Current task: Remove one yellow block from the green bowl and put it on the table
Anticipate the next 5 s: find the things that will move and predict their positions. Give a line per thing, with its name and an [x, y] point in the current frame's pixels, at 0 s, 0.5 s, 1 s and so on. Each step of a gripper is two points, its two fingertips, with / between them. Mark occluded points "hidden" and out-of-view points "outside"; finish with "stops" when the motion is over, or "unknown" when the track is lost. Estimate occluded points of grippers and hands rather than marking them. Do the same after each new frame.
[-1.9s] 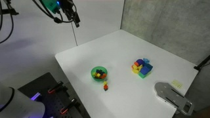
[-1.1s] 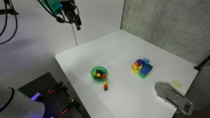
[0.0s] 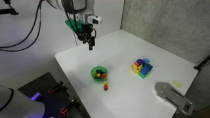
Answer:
gripper: [90, 50]/[85, 44] [95, 61]/[89, 55] [98, 65]/[93, 59] [99, 65]/[93, 59] [99, 68]/[93, 63] [99, 74]/[93, 68] [98, 75]/[95, 72] [100, 76]/[95, 71] [101, 77]/[95, 72] [101, 77]/[96, 73] [101, 77]/[97, 73]

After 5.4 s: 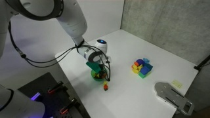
small yellow block: [98, 75] [99, 72] [101, 73] [104, 79] [107, 87] [109, 92] [109, 93] stops
small red-orange block: [106, 87] [106, 87] [106, 87] [106, 87] hidden hidden hidden [100, 86] stops
gripper: [100, 76]/[98, 74] [100, 73]/[98, 72] [101, 71]/[99, 70] [106, 80]/[104, 77] [111, 91]/[109, 88] [109, 93]/[108, 90] [108, 93]/[107, 90] [111, 92]/[107, 83] [108, 83]/[104, 74] [97, 71]/[91, 62] [89, 62]/[82, 54]

